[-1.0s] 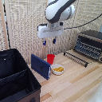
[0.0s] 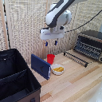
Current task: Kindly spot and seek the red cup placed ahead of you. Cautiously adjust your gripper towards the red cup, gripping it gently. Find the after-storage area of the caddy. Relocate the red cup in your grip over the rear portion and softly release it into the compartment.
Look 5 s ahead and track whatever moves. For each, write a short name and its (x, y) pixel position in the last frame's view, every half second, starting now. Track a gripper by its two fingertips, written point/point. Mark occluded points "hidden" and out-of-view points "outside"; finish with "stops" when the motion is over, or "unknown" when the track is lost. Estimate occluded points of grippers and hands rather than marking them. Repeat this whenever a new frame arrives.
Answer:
red cup: (51, 59) (51, 59) (51, 59) (51, 59) (51, 59) (50, 59) (51, 59) (51, 55) (49, 48) (47, 40) (45, 32)
gripper: (56, 44)/(47, 45) (59, 47)/(51, 48) (59, 51)/(52, 52) (61, 56)/(53, 56) (60, 59)/(53, 60) (59, 60)/(53, 61) (57, 60)/(55, 60) (55, 57)/(54, 57) (53, 49)/(53, 49) (53, 40)/(52, 40) (49, 33)/(49, 33)

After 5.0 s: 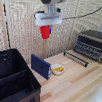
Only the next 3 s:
red cup: (45, 32) (34, 29) (23, 33) (12, 38) (6, 46) (4, 56) hidden
gripper: (49, 33)/(49, 33) (39, 30)/(39, 30) (29, 30)/(29, 30) (17, 36)/(17, 36) (9, 46)/(8, 46) (7, 57)/(7, 57) (10, 57)/(4, 58)

